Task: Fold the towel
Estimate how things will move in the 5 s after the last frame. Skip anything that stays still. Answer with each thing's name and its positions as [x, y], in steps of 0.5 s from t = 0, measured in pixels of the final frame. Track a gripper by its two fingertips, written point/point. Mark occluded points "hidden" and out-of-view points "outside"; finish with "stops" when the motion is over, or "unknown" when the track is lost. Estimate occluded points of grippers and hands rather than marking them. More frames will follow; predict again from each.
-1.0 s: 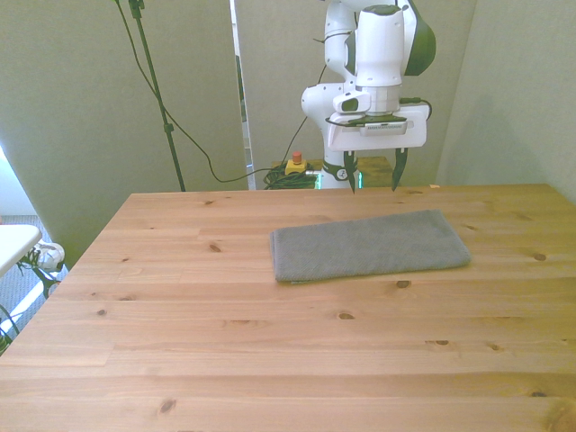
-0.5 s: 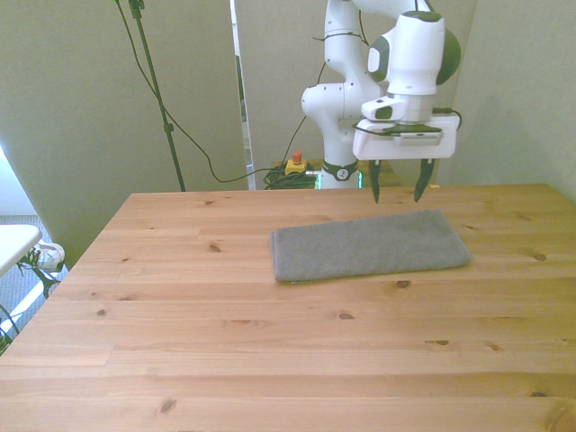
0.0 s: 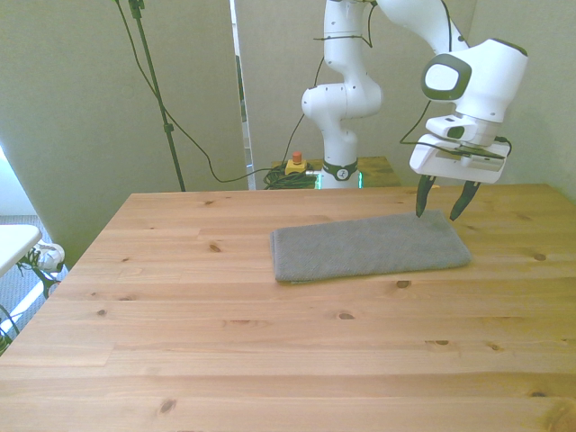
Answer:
grey towel: [367, 247] [367, 247] [367, 247] [367, 247] [368, 248] [370, 248] [373, 246] [376, 245] [354, 238] [330, 238] [310, 247]
gripper: [420, 213]/[451, 216] [427, 216]/[451, 226] [424, 220]/[448, 233] [411, 220]/[432, 235] [417, 226]/[438, 238] [426, 233]/[436, 239] [433, 236]/[434, 237] [435, 220]/[436, 220] [394, 191]/[394, 191] [336, 189]/[336, 189] [285, 223]/[285, 223]

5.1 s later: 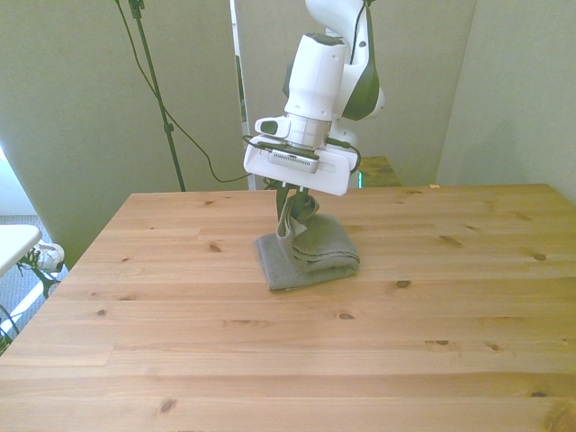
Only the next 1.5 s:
gripper: [285, 226]/[285, 226] [277, 224]/[290, 227] [270, 189]/[301, 195] [305, 157]/[341, 159]

